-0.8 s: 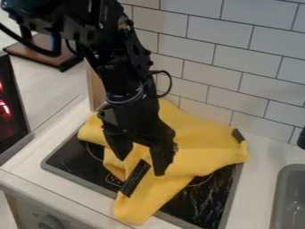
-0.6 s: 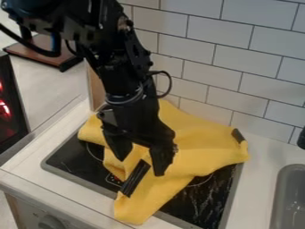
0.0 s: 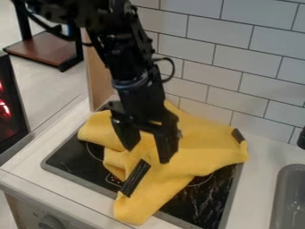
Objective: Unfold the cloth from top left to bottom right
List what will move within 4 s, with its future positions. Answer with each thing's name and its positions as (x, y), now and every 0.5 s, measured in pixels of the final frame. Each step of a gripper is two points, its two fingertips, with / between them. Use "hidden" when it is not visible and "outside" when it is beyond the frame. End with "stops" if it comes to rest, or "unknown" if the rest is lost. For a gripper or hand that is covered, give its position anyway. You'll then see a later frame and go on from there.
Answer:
yellow cloth: (159, 151) (159, 151) (159, 151) (159, 151) (159, 151) (165, 158) (169, 164) stops
black robot gripper: (130, 151)/(164, 163) (137, 150)/(166, 162) (148, 157)/(170, 168) (159, 164)/(174, 173) (170, 172)/(177, 178) outside outside outside (207, 225)/(259, 227)

